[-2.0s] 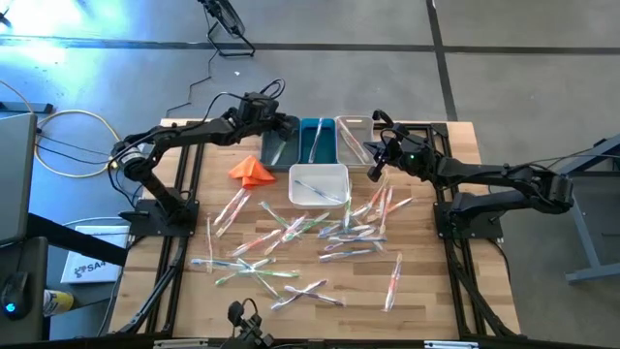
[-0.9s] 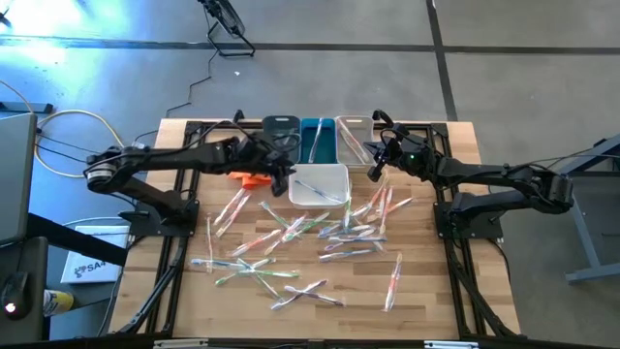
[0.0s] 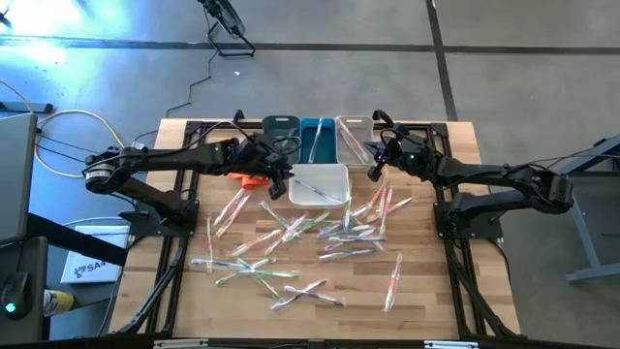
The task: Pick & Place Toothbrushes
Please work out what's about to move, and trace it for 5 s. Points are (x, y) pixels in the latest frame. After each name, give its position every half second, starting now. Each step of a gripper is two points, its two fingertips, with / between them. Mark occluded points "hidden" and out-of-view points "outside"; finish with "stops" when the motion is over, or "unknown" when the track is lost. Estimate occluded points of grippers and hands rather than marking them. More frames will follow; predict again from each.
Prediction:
robot's left gripper: (293, 168)/(294, 174) (293, 165)/(295, 171) (280, 165)/(282, 171) (260, 163)/(262, 169) (260, 163)/(261, 170) (260, 165)/(262, 171) (260, 165)/(261, 172) (258, 172)/(260, 178) (249, 185)/(252, 189) (239, 194)/(243, 197) (228, 199)/(233, 202)
robot's right gripper: (363, 144)/(363, 144) (363, 144)/(363, 144) (363, 144)/(363, 144) (363, 144)/(363, 144) (363, 143)/(363, 143) (363, 140)/(363, 140) (361, 142)/(361, 142) (361, 143)/(361, 142) (360, 141)/(360, 141) (361, 130)/(361, 130) (361, 131)/(361, 131)

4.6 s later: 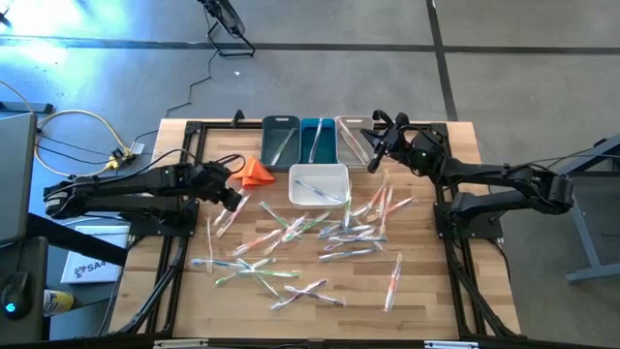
wrapped pink toothbrush: (229, 207) (229, 207) (230, 208) (231, 208) (231, 208) (229, 207) (224, 207) (231, 180) (278, 130) (293, 119) (311, 120)
robot's left gripper: (236, 195)/(240, 198) (226, 200)/(231, 203) (224, 204)/(229, 206) (229, 207)/(233, 210) (229, 207)/(233, 210) (229, 209)/(229, 209) (222, 204)/(223, 205) (233, 175)/(233, 175) (275, 131)/(276, 132) (291, 118)/(291, 118) (312, 126)/(312, 127)

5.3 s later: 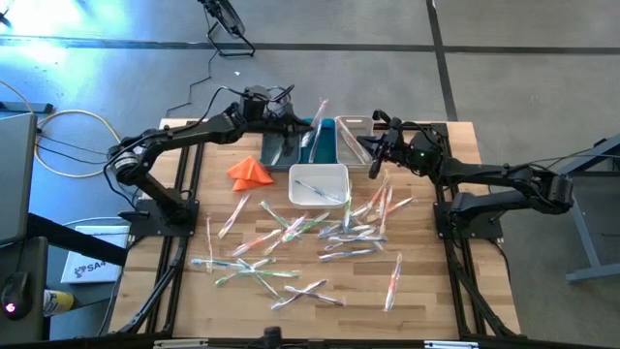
wrapped pink toothbrush: (315, 123) (320, 142) (320, 143) (321, 144) (322, 145) (322, 146) (321, 146) (321, 146) (321, 147) (324, 144) (336, 138)
robot's left gripper: (313, 128)/(313, 128) (319, 143)/(319, 144) (319, 144)/(319, 145) (319, 149)/(319, 150) (320, 151)/(320, 151) (321, 151)/(321, 151) (320, 150)/(320, 152) (320, 147)/(320, 155) (320, 147)/(320, 155) (312, 141)/(312, 149) (302, 141)/(303, 148)
robot's right gripper: (357, 138)/(357, 138) (342, 148)/(344, 142) (328, 153)/(329, 146) (321, 151)/(322, 144) (321, 149)/(322, 144) (322, 147)/(322, 146) (322, 147)/(322, 146) (322, 147)/(322, 146) (321, 147)/(322, 147) (323, 144)/(323, 144) (337, 138)/(337, 138)

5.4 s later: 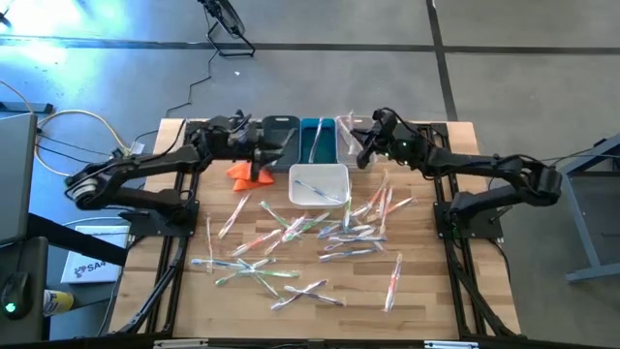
robot's left gripper: (282, 148)/(282, 155) (274, 150)/(275, 158) (274, 151)/(275, 159) (274, 151)/(275, 159) (274, 152)/(274, 159) (273, 153)/(274, 160) (273, 153)/(274, 160) (273, 154)/(274, 161) (268, 145)/(271, 152) (264, 139)/(268, 146) (264, 139)/(268, 145)
robot's right gripper: (352, 131)/(352, 131) (354, 132)/(354, 132) (356, 139)/(356, 139) (355, 139)/(360, 136) (362, 133)/(365, 129) (368, 145)/(370, 140) (369, 168)/(370, 163) (379, 191)/(381, 186) (392, 201)/(396, 199) (388, 188)/(393, 186) (373, 176)/(377, 173)

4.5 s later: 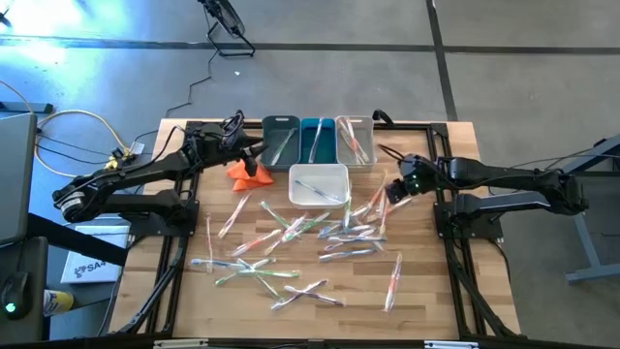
robot's right gripper: (388, 188)/(393, 186) (373, 176)/(377, 173) (373, 176)/(377, 172) (373, 176)/(377, 172) (373, 175)/(377, 171) (373, 175)/(377, 171) (373, 175)/(377, 171) (373, 175)/(377, 172) (375, 178)/(380, 176) (382, 186)/(387, 186) (382, 185)/(388, 185)

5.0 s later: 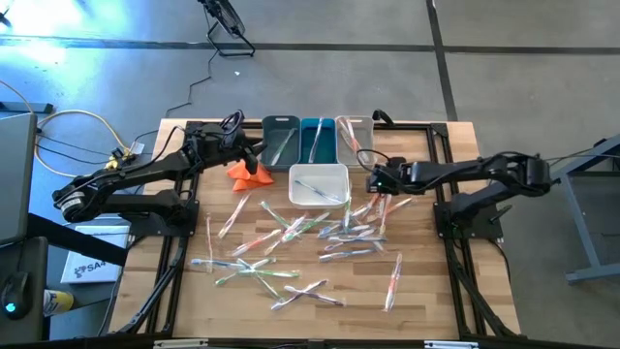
wrapped pink toothbrush: (375, 198) (375, 198) (375, 198) (375, 198) (376, 197) (375, 195) (372, 191) (372, 184) (370, 171) (368, 156) (369, 147)
robot's right gripper: (382, 185)/(388, 185) (382, 178)/(388, 178) (386, 177)/(391, 178) (387, 178)/(392, 178) (390, 177)/(390, 177) (383, 174)/(383, 174) (376, 167)/(376, 167) (378, 161)/(378, 160) (373, 151)/(373, 151) (377, 132)/(377, 131) (380, 111)/(380, 111)

